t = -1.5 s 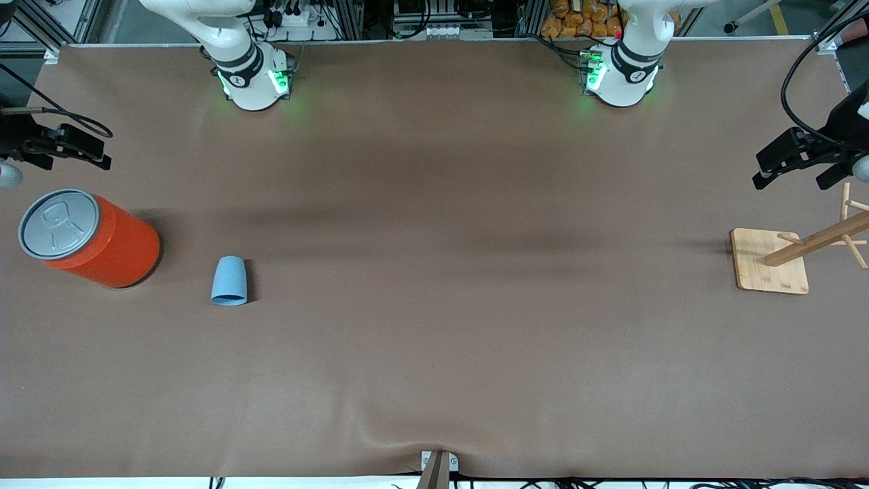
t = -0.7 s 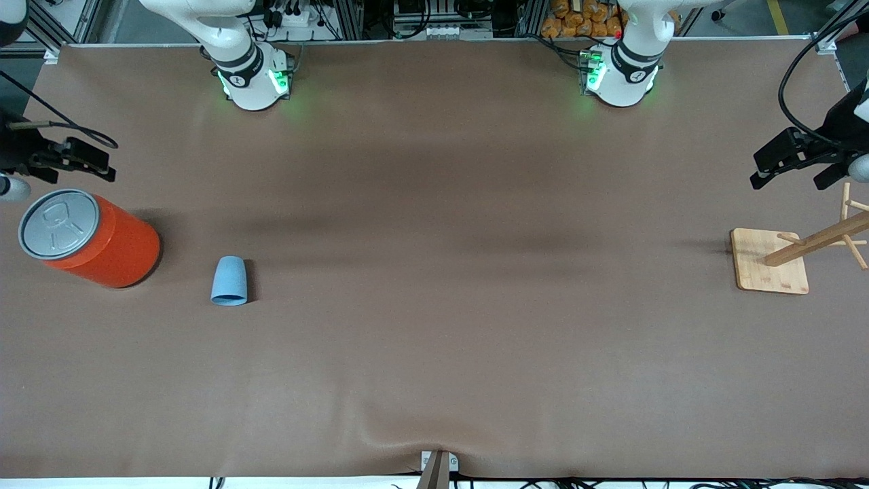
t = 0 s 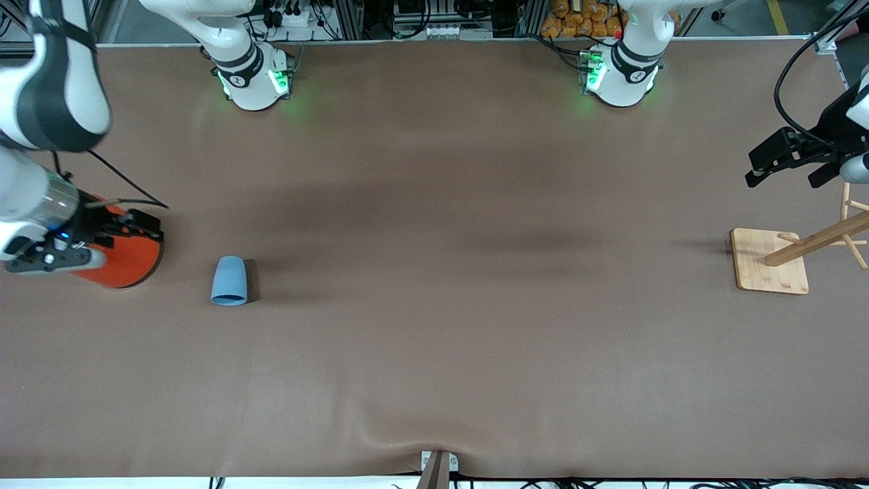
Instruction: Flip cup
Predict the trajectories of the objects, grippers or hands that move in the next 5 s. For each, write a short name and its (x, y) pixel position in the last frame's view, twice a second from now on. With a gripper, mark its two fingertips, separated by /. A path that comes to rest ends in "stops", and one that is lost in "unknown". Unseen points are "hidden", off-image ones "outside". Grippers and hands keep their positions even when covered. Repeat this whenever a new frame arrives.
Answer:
light blue cup: (231, 281) (231, 281) (231, 281) (231, 281) (234, 281) (235, 282) (246, 285) (258, 287) (282, 287) (338, 277) (361, 274)
robot's right gripper: (114, 244)/(160, 239) (160, 265)/(199, 258) (192, 282)/(227, 270) (194, 292)/(229, 279) (202, 293)/(236, 280) (214, 289)/(248, 278) (221, 286)/(250, 278) (226, 292)/(251, 277) (268, 295)/(287, 270) (326, 292)/(335, 262) (371, 283)/(373, 254)

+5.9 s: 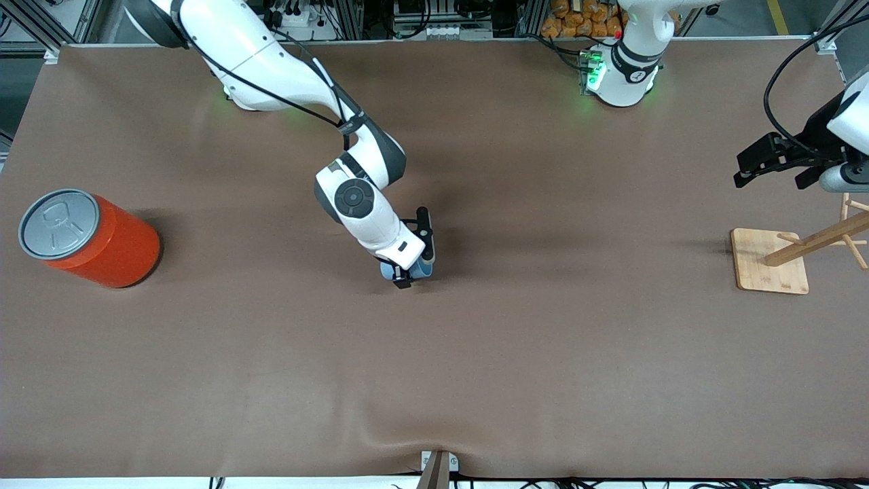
robot's left gripper: (738, 183)/(795, 184) (734, 187)/(790, 188) (725, 189)/(780, 190) (641, 211)/(678, 217) (576, 244)/(602, 246) (513, 259)/(533, 258) (484, 272)/(496, 270) (440, 271)/(456, 269) (432, 273)/(446, 270) (421, 279)/(434, 276) (423, 283)/(426, 283)
robot's right gripper: (409, 281)/(406, 253) (411, 284)/(407, 251) (398, 295)/(396, 260) (347, 302)/(360, 264) (222, 308)/(261, 275) (91, 248)/(145, 224) (35, 195)/(93, 187) (31, 163)/(87, 162) (23, 147)/(81, 148) stops

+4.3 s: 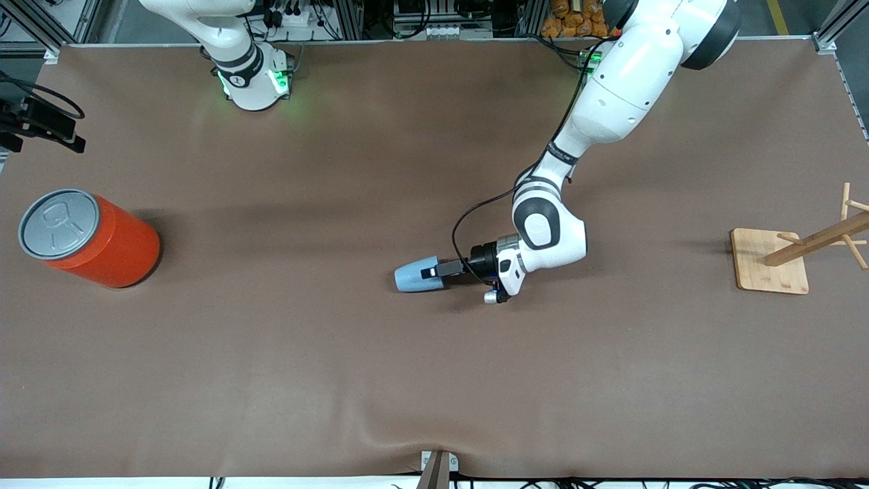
light blue cup: (420, 274) (417, 277) (414, 280) (417, 281) (453, 282) (547, 280) (605, 273) (631, 266) (628, 260) stops
robot's left gripper: (422, 275)/(436, 272) (421, 283)/(428, 282) (424, 284)/(425, 283) (424, 287)/(425, 287) (450, 287)/(451, 287) (535, 282)/(537, 282) (602, 266)/(604, 266) (621, 267)/(623, 267) (617, 265)/(620, 265) (611, 263)/(630, 265) (609, 265)/(650, 269)

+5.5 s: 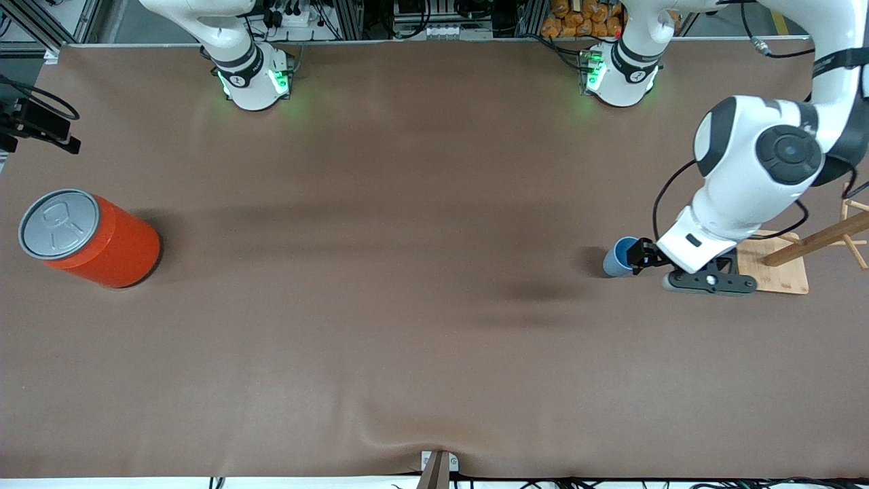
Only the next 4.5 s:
robot's left gripper: (636, 271)/(684, 275) (667, 277)/(719, 278) (705, 220)/(759, 219) (738, 172)/(795, 168) (754, 179)/(811, 177) (756, 178)/(813, 175) (754, 180)/(810, 177) (746, 179)/(803, 177) stops

